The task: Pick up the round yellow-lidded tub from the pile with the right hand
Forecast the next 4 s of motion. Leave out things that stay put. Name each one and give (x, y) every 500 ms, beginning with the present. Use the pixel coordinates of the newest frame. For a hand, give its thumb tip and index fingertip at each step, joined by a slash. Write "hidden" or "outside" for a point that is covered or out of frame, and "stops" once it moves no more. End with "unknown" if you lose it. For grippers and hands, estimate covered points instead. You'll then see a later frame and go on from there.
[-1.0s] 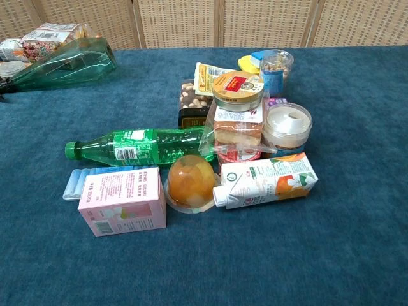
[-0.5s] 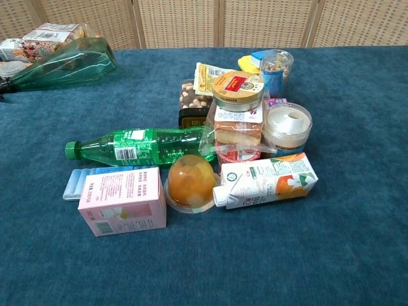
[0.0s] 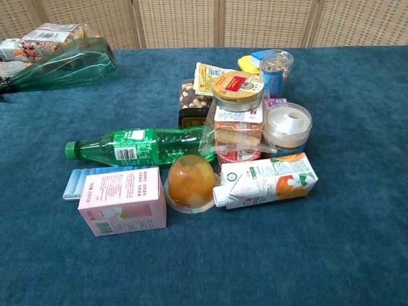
round yellow-lidded tub: (238, 91) (238, 91) (238, 91) (238, 91) (238, 91) (239, 92) (249, 88) (266, 59) hidden
five-fingered robot hand: outside (379, 84)/(351, 8) (317, 101)/(284, 34) (275, 114)/(239, 51) (251, 122)/(214, 62) (248, 121)/(209, 67) (255, 111)/(229, 70) (269, 84)/(247, 40) outside

